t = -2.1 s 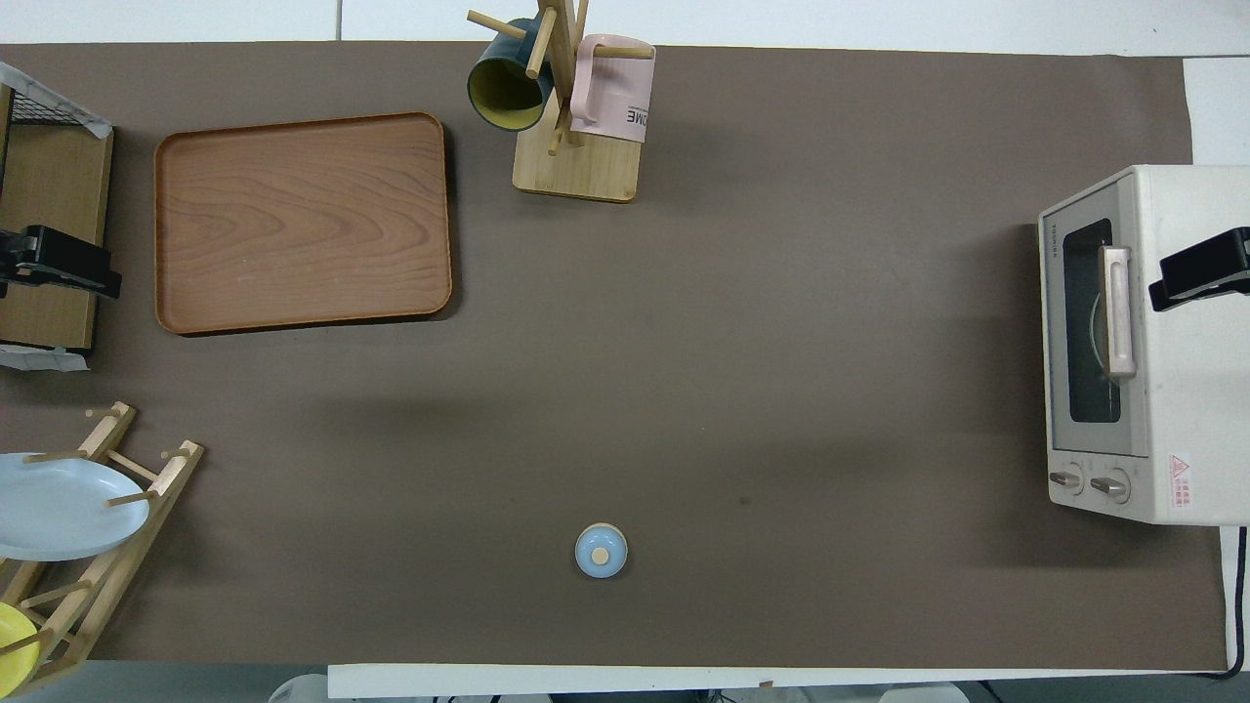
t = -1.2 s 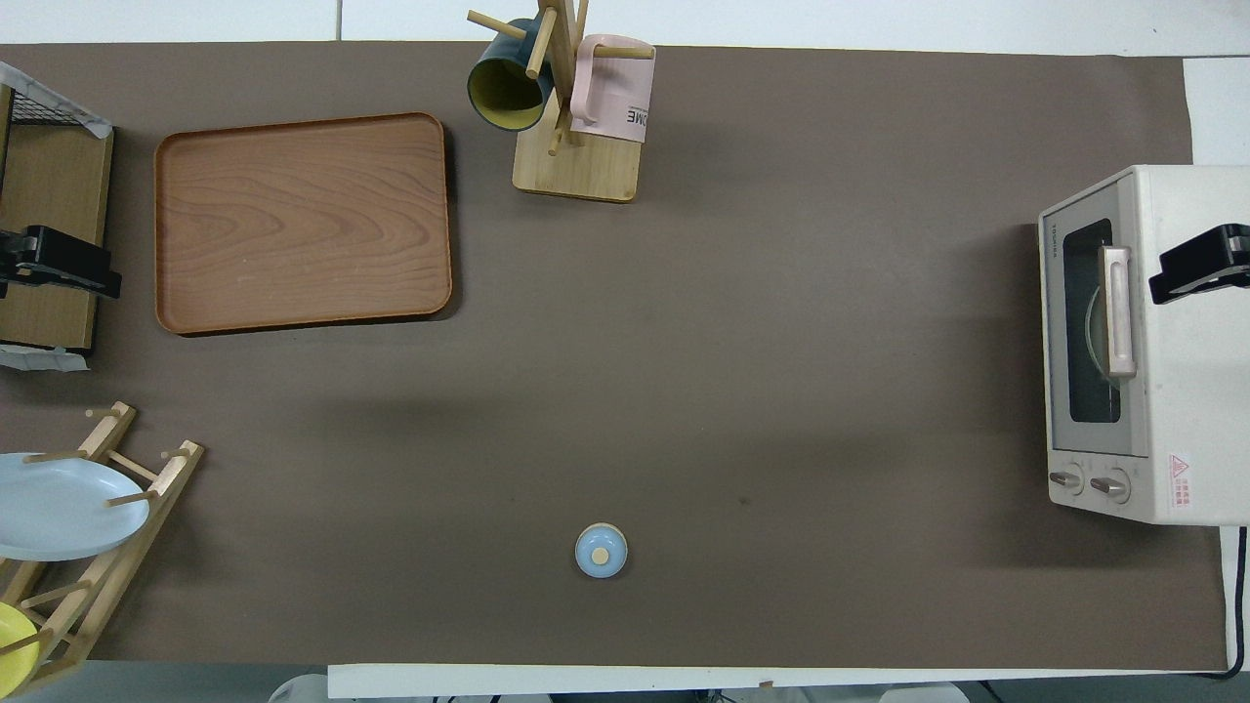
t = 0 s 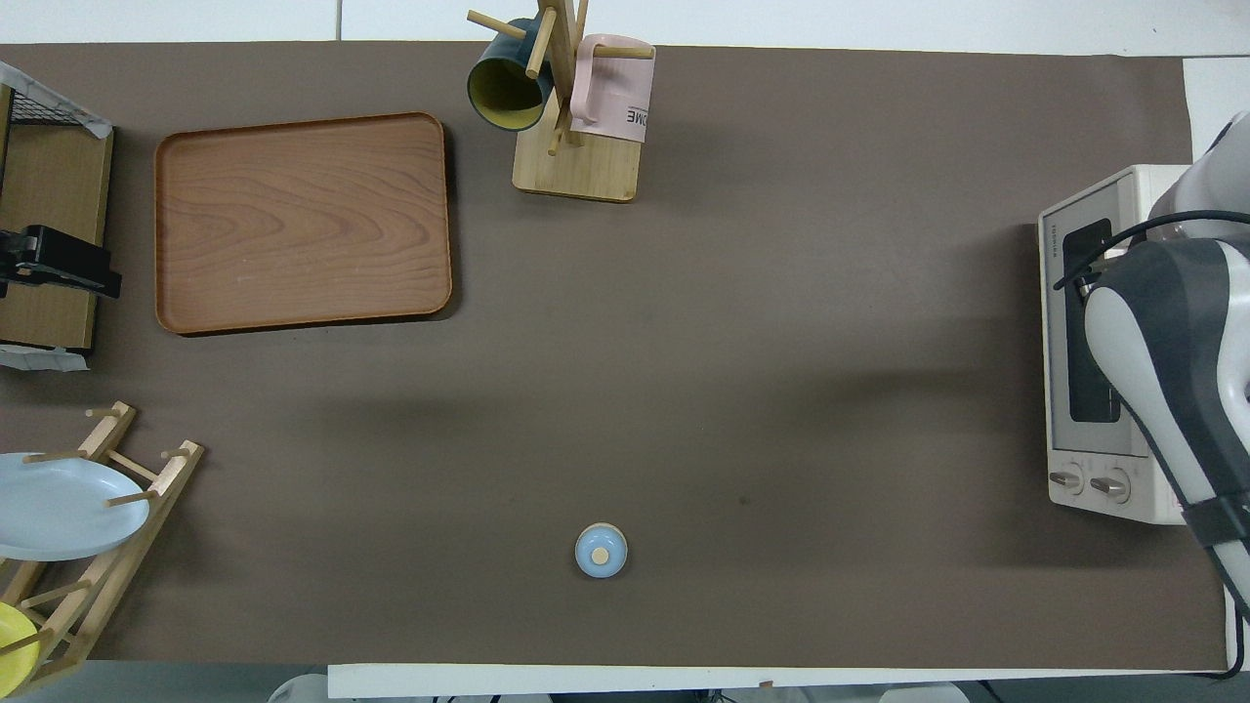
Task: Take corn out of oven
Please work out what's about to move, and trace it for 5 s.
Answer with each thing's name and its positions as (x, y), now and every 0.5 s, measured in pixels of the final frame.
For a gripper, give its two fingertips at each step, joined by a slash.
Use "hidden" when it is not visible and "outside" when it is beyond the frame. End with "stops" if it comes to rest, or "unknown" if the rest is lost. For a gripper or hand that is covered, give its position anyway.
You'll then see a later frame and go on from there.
toaster oven door: (1094, 316) (1094, 316) (1067, 316) (1007, 323) (986, 331) stops
light green plate: hidden hidden hidden (1117, 330) (1094, 330) (1090, 330) hidden hidden hidden hidden hidden
yellow corn cob: hidden hidden hidden (1100, 350) (1078, 350) (1074, 350) hidden hidden hidden hidden hidden
robot's right gripper: (1121, 305)/(1120, 305) (1117, 311)/(1116, 311) (1072, 311)/(1072, 311) (951, 318)/(950, 319) (911, 316)/(911, 316) (898, 294)/(881, 297) (1029, 311)/(975, 310) (1038, 318)/(988, 316) (1030, 329)/(993, 329) (985, 325)/(983, 325) (758, 324)/(756, 324)

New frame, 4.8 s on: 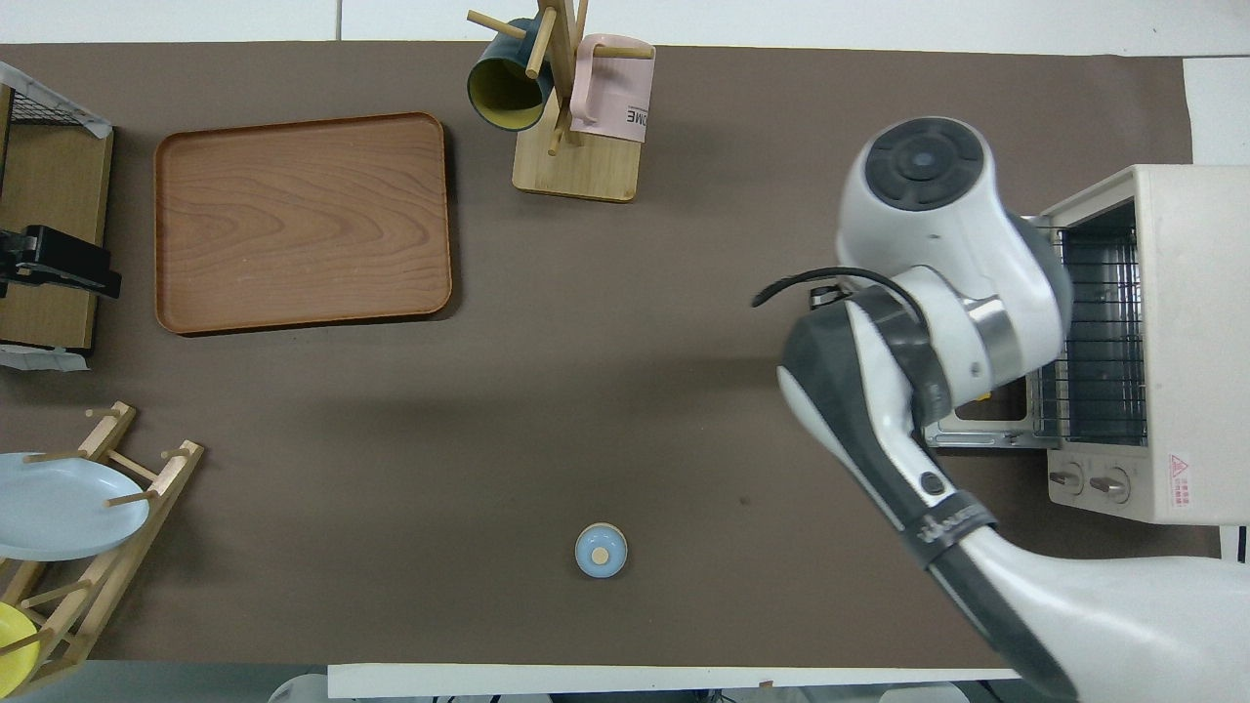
toaster oven door: (984, 332) (984, 332) (984, 332) (984, 332) (984, 332) (984, 332) (984, 332) (985, 331) (986, 328) (1047, 316) (1094, 316)
light green plate: hidden (697, 342) (609, 367) (609, 367) (609, 367) (609, 367) (607, 361) stops
yellow corn cob: hidden (725, 346) (627, 373) (627, 373) (628, 373) (631, 373) (613, 359) (453, 287) (271, 201) stops
robot's left gripper: (104, 284)/outside (104, 284)/outside (106, 284)/outside (244, 315)/(146, 314) (602, 378)/(527, 392) (645, 363)/(584, 380) (622, 347)/(583, 360) (447, 266)/(408, 284) (286, 191)/(242, 201) (225, 186)/(147, 206) (121, 298)/(17, 318)
robot's right gripper: (878, 322)/(876, 322) (624, 335)/(622, 335) (562, 351)/(538, 345) (743, 262)/(687, 252) (883, 302)/(867, 303) (907, 315)/(897, 315) (906, 319)/(896, 320) (908, 327)/(905, 327) (923, 322)/(922, 322) (1006, 300)/(1005, 300) (1073, 298)/(1071, 298)

